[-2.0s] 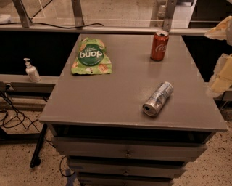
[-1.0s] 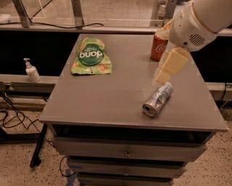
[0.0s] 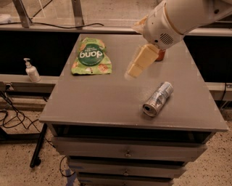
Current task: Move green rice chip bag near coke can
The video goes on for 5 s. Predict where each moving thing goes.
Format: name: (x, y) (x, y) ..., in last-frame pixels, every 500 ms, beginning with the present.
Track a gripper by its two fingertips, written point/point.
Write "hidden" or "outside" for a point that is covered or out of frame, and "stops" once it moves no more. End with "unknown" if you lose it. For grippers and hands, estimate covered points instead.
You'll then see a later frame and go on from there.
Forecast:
green rice chip bag: (91, 57) (91, 57) (91, 57) (91, 57) (91, 57) (91, 56) (92, 53) (94, 51) (96, 53) (99, 55) (107, 58)
robot gripper: (128, 78)/(132, 28) (116, 78)/(125, 33) (102, 79)/(113, 41) (98, 76)/(110, 45) (95, 73)/(106, 49) (93, 68)/(104, 54) (95, 63)/(99, 59) (99, 59)/(102, 56) (102, 59)/(105, 55) (107, 60)/(110, 56) (117, 62)/(119, 57)

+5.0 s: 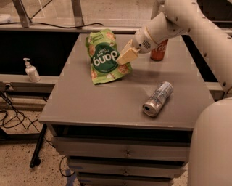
green rice chip bag: (107, 58) (118, 59) (124, 60) (128, 61) (129, 63) (128, 64) (127, 65) (131, 68) (134, 70) (136, 72) (138, 76)
robot gripper: (117, 62)/(119, 57) (128, 60)/(130, 55) (135, 61)/(137, 55) (140, 62)/(141, 56) (141, 64)/(143, 57) (140, 63)/(142, 57) (140, 63)/(141, 57) (143, 66)/(144, 59) (147, 69)/(148, 62) (149, 71)/(150, 63) (152, 74)/(149, 63)

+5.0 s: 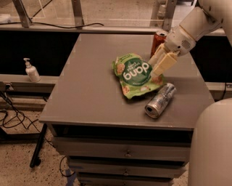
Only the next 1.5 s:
robot gripper: (152, 74)/(149, 63) (160, 79)/(149, 57) (170, 76)/(162, 47) (181, 69)/(182, 35)

